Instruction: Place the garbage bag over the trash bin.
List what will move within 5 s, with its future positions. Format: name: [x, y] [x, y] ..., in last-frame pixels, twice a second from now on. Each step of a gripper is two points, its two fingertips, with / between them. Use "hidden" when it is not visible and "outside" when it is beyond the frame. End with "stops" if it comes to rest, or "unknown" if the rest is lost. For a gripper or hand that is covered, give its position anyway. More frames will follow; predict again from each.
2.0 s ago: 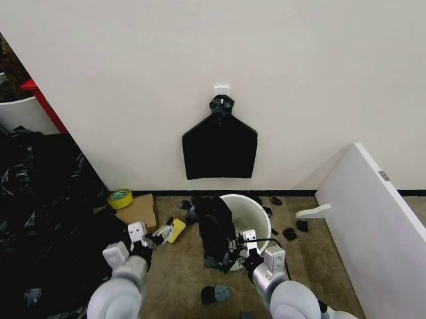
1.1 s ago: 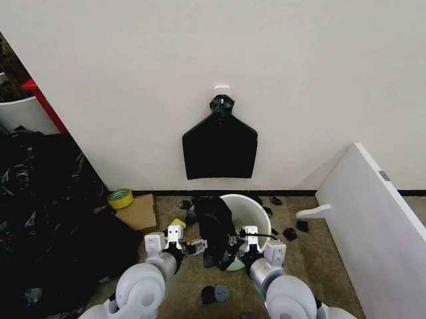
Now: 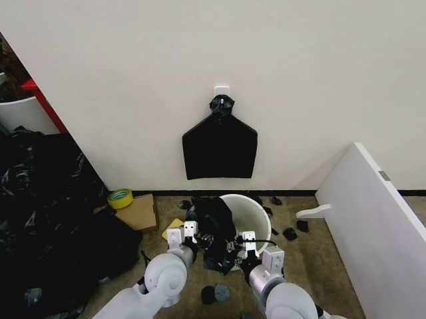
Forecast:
black garbage bag: [216, 232] [214, 231] [207, 221] [200, 213] [199, 211] [201, 213] [203, 214] stops
white trash bin: [236, 231] [231, 242] [218, 232] [209, 224] [209, 221] [213, 222] [218, 223] stops
robot's left gripper: [200, 234]/[213, 233] [199, 232]/[200, 232] [182, 223]/[183, 223] [177, 213]/[179, 212] [181, 211]/[182, 211] stops
robot's right gripper: [224, 236]/[224, 236] [229, 231]/[229, 231] [237, 218]/[237, 218] [238, 225]/[232, 227] [225, 207]/[205, 225] [217, 196]/[198, 217] [212, 196]/[204, 205] [210, 202]/[210, 202] [230, 183]/[229, 183] [212, 201]/[205, 207] [213, 197]/[201, 209]

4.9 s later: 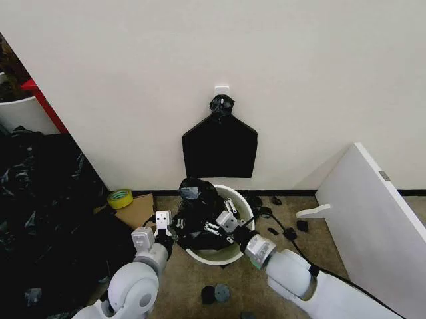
black garbage bag: [204, 216] [204, 217] [209, 213] [213, 209] [214, 205] [212, 198] [212, 197] [213, 199] [213, 197] [209, 193] [203, 189]
white trash bin: [217, 225] [218, 225] [217, 227] [217, 229] [218, 224] [216, 215] [215, 214] [217, 215] [216, 213] [211, 206] [205, 197]
robot's left gripper: [183, 213]/[185, 213] [184, 214]/[185, 213] [184, 215]/[185, 215] [182, 215]/[183, 215] [182, 211]/[184, 211] [181, 202]/[182, 202] [180, 201]/[181, 201] [181, 204]/[182, 204] [181, 204]/[182, 204] [174, 195]/[175, 194] [165, 188]/[166, 187]
robot's right gripper: [212, 196]/[199, 212] [209, 198]/[207, 201] [217, 189]/[217, 189] [248, 177]/[248, 177] [256, 185]/[256, 185] [270, 173]/[258, 176] [241, 193]/[216, 209] [226, 205]/[211, 219] [222, 210]/[218, 213] [224, 207]/[224, 207] [227, 229]/[227, 229]

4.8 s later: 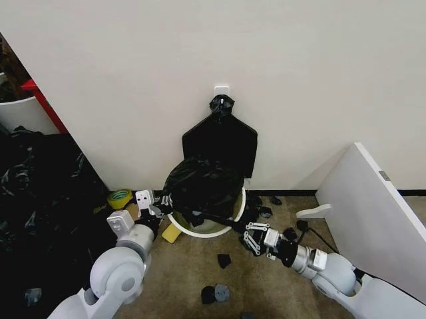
white trash bin: [205, 198] [205, 196] [205, 193] [204, 191] stops
robot's right gripper: [228, 223]/[228, 223] [223, 241]/[223, 241] [217, 237]/[217, 237] [224, 237]/[222, 247] [211, 226]/[207, 241] [211, 217]/[205, 233] [207, 225]/[207, 225] [207, 226]/[205, 232] [206, 230]/[206, 231] [201, 239]/[201, 239] [218, 226]/[218, 226]

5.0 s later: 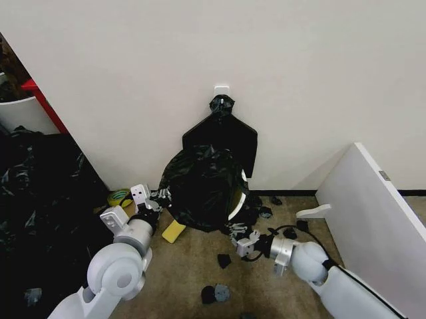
black garbage bag: [202, 188] [198, 188] [195, 187] [194, 187] [195, 187] [196, 187] [197, 188] [197, 188] [197, 188] [194, 186] [187, 181]
white trash bin: [204, 189] [201, 188] [197, 188] [196, 187] [198, 187] [198, 188] [198, 188] [198, 189] [196, 188] [192, 186] [186, 180]
robot's left gripper: [168, 183]/[169, 183] [154, 183]/[156, 182] [156, 183]/[158, 182] [159, 182]/[161, 182] [161, 182]/[162, 182] [160, 183]/[162, 182] [160, 183]/[162, 182] [160, 183]/[162, 183] [157, 186]/[158, 185] [158, 181]/[159, 181] [154, 178]/[155, 177]
robot's right gripper: [218, 226]/[218, 226] [231, 215]/[229, 219] [236, 191]/[220, 204] [249, 179]/[224, 194] [232, 188]/[215, 195] [230, 197]/[213, 203] [226, 196]/[215, 200] [222, 197]/[222, 197] [235, 194]/[235, 194] [240, 201]/[240, 201] [229, 196]/[223, 202]

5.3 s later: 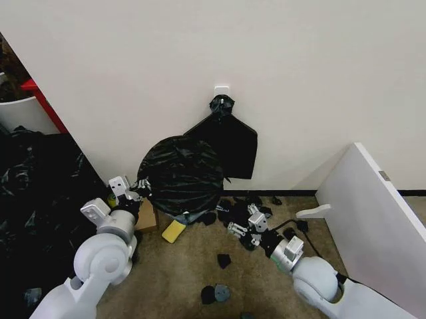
black garbage bag: [182, 177] [181, 175] [182, 175] [183, 174] [188, 176] [198, 184] [209, 192] [213, 188] [222, 190] [235, 200] [238, 205]
white trash bin: [182, 176] [181, 174] [182, 174] [183, 173] [188, 175] [197, 183] [208, 191] [212, 189] [221, 191] [235, 200] [238, 205]
robot's left gripper: [147, 174]/[148, 173] [144, 172]/[145, 171] [145, 173]/[147, 172] [146, 172]/[147, 171] [149, 174]/[151, 173] [161, 185]/[162, 184] [174, 194]/[175, 193] [175, 192]/[176, 191] [181, 186]/[182, 186] [200, 195]/[202, 195] [196, 192]/[198, 192]
robot's right gripper: [233, 201]/[220, 212] [218, 217]/[197, 229] [204, 211]/[192, 217] [203, 207]/[200, 208] [210, 212]/[210, 212] [233, 200]/[233, 200] [275, 198]/[262, 202] [258, 183]/[243, 186] [227, 192]/[227, 192] [238, 201]/[238, 201] [237, 199]/[237, 199]

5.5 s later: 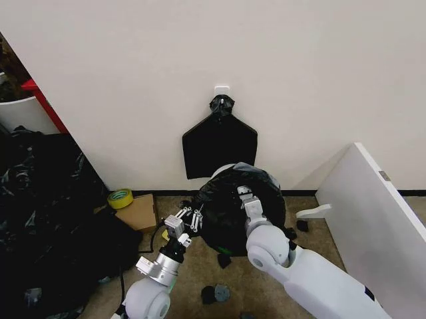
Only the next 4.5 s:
black garbage bag: [240, 209] [239, 211] [241, 212] [244, 216] [238, 214] [239, 218] stops
white trash bin: [240, 209] [239, 211] [241, 212] [244, 216] [238, 215] [239, 219] stops
robot's right gripper: [240, 189]/[240, 189] [236, 197]/[236, 197] [223, 208]/[223, 208] [236, 193]/[236, 193] [229, 202]/[229, 203] [218, 220]/[218, 220] [222, 213]/[222, 213] [225, 207]/[225, 207] [229, 185]/[229, 186] [234, 185]/[233, 185]

